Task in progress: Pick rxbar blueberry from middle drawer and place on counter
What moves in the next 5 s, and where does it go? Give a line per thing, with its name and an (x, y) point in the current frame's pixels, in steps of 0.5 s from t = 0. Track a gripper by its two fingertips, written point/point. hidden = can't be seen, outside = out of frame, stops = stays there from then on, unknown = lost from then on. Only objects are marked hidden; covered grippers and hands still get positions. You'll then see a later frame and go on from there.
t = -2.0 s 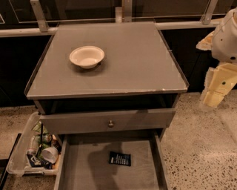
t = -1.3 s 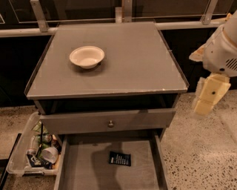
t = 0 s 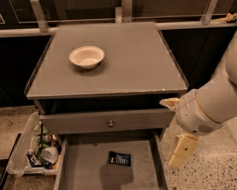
robot gripper with yellow fingers: (160, 102)/(170, 168) (153, 110)/(156, 172) (146, 118)/(146, 173) (142, 123)/(140, 172) (138, 126)/(136, 174) (134, 130)/(132, 176) (129, 136)/(127, 180) (128, 137)/(126, 178) (127, 139)/(124, 177) (125, 140)/(122, 178) (123, 143)/(119, 181)

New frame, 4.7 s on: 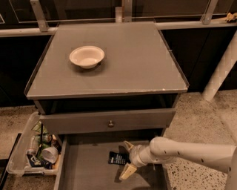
dark blue rxbar blueberry bar: (120, 159) (120, 159) (120, 159) (120, 159) (120, 159) (120, 158) (120, 158) (120, 158) (121, 159) (124, 155) (126, 148)
robot gripper with yellow fingers: (124, 141)/(121, 179) (123, 144)/(119, 182) (123, 145)/(119, 180) (125, 145)/(120, 177) (126, 145)/(121, 173) (124, 148)/(121, 169) (123, 152)/(121, 164) (123, 153)/(121, 163) (123, 158)/(122, 161) (126, 154)/(126, 158) (129, 147)/(129, 151)

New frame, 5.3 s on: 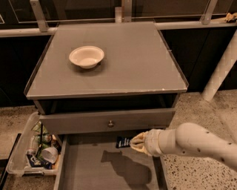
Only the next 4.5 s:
dark blue rxbar blueberry bar: (128, 142) (135, 125) (139, 108) (136, 85) (129, 64) (130, 64) (130, 68) stops
robot gripper with yellow fingers: (130, 141)/(130, 145) (137, 123)/(137, 128) (142, 106)/(143, 111) (139, 82)/(139, 87) (132, 60)/(132, 65) (133, 62)/(133, 65) (134, 66)/(134, 70) (134, 62)/(134, 72) (136, 48)/(134, 76) (137, 39)/(134, 79)

